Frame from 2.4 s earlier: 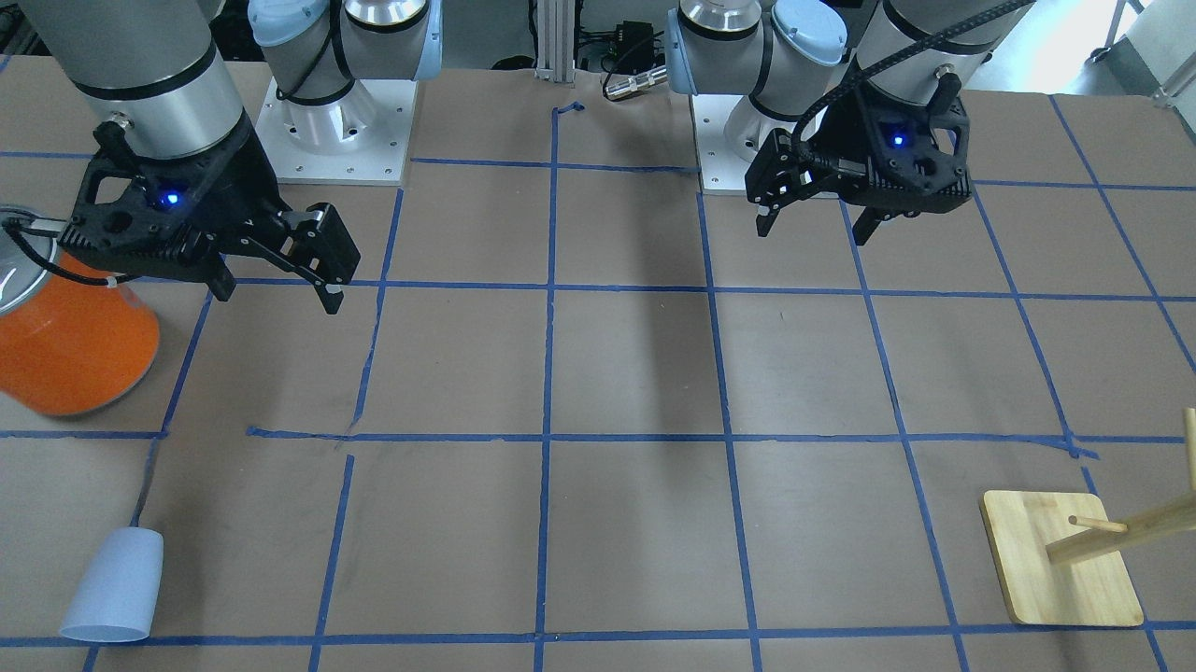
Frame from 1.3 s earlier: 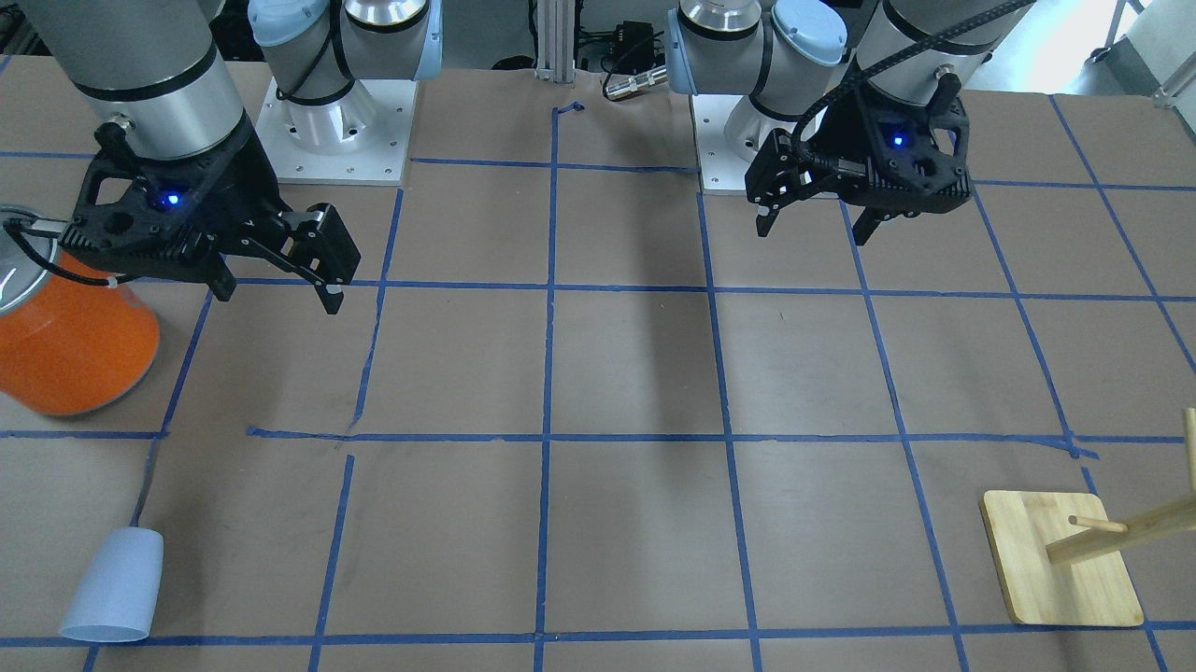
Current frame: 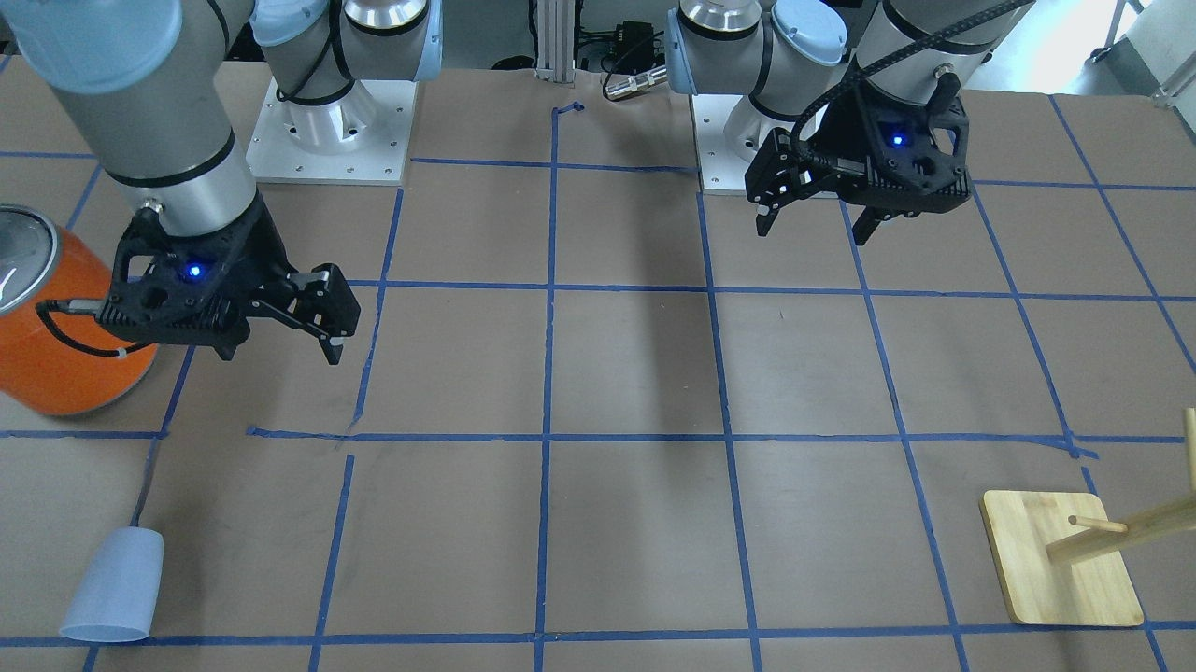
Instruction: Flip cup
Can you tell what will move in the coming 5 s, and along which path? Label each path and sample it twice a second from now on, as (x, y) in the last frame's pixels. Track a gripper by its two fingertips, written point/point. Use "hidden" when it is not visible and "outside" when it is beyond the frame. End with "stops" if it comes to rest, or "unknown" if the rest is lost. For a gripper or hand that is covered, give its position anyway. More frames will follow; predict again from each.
light blue cup: (116, 586) (116, 586) (113, 588) (106, 595) (99, 602) (101, 614) (209, 607) (332, 579) (466, 536) (587, 496) (586, 494)
robot's right gripper: (332, 352)/(234, 348) (278, 456)/(192, 447) (171, 518)/(88, 512) (147, 557)/(67, 555) (148, 569)/(74, 569) (148, 578)/(84, 580) (218, 566)/(147, 590) (403, 526)/(352, 580) (545, 492)/(528, 550) (573, 468)/(577, 520) (575, 455)/(581, 514)

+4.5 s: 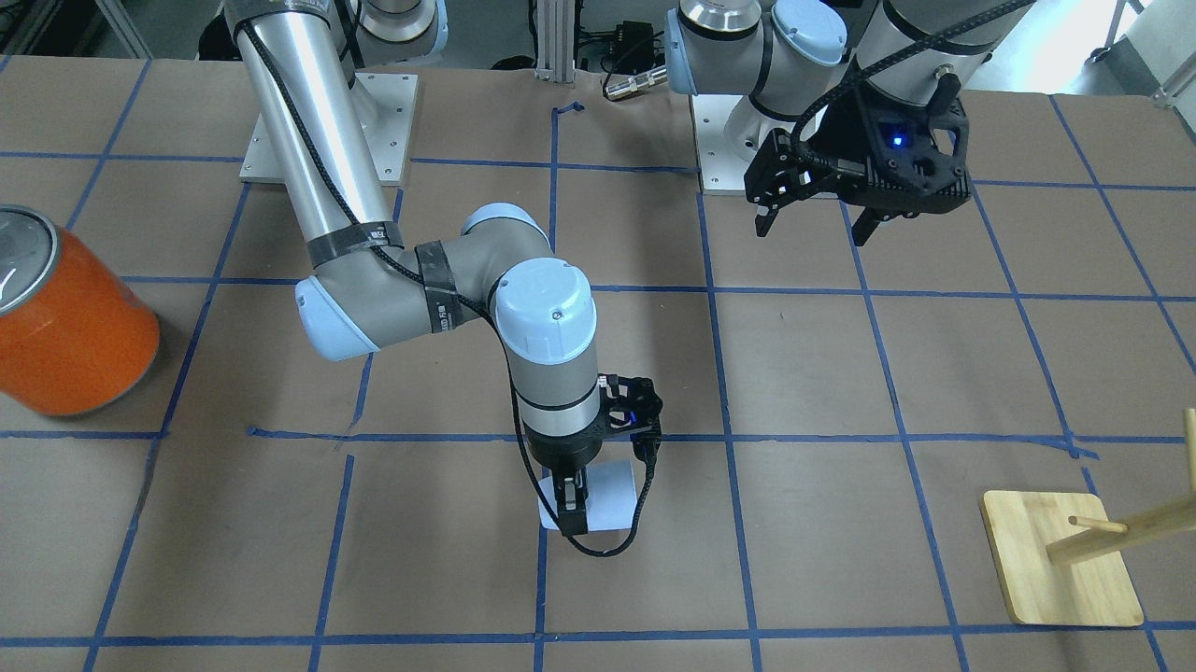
light blue cup: (587, 497) (586, 495) (585, 493) (585, 491) (585, 491) (585, 491) (585, 491) (585, 491) (584, 492) (583, 493) (613, 504)
robot's left gripper: (849, 242)/(755, 236) (850, 242)/(756, 236) (850, 242)/(756, 236) (855, 252)/(761, 246) (781, 342)/(701, 334) (727, 430)/(661, 432) (677, 465)/(623, 483) (631, 463)/(582, 485) (619, 466)/(573, 489) (615, 484)/(580, 500) (593, 491)/(588, 494)
robot's right gripper: (573, 471)/(576, 523) (575, 456)/(582, 514) (567, 436)/(573, 501) (547, 362)/(529, 428) (444, 300)/(373, 359) (300, 240)/(192, 281) (293, 234)/(179, 240) (313, 222)/(210, 215) (317, 226)/(215, 218) (309, 236)/(206, 227) (301, 239)/(198, 229)

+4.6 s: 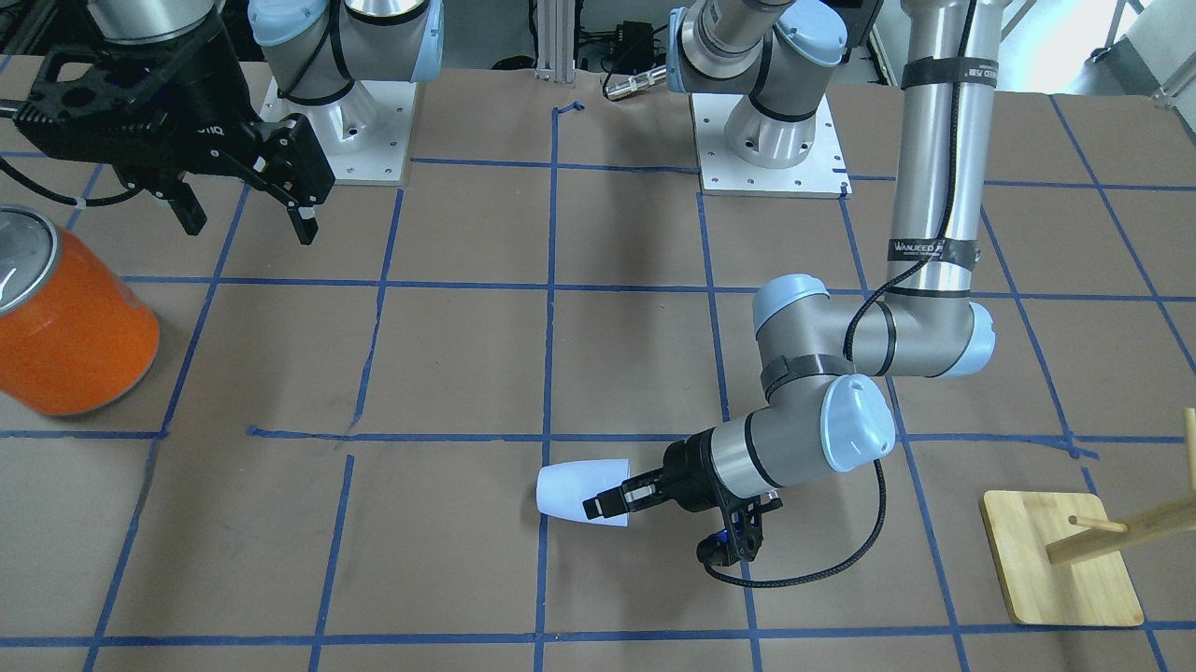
light blue cup: (583, 493) (620, 507) (658, 521) (711, 536) (781, 550) (850, 565) (881, 569) (862, 559) (857, 551) (856, 544) (856, 539)
robot's left gripper: (610, 486)/(583, 498) (592, 492)/(588, 494) (629, 520)/(625, 522) (726, 540)/(721, 541) (800, 544)/(794, 543) (843, 554)/(837, 553) (846, 567)/(839, 566) (834, 561)/(827, 560) (850, 557)/(787, 552) (870, 467)/(783, 460) (860, 316)/(765, 310)

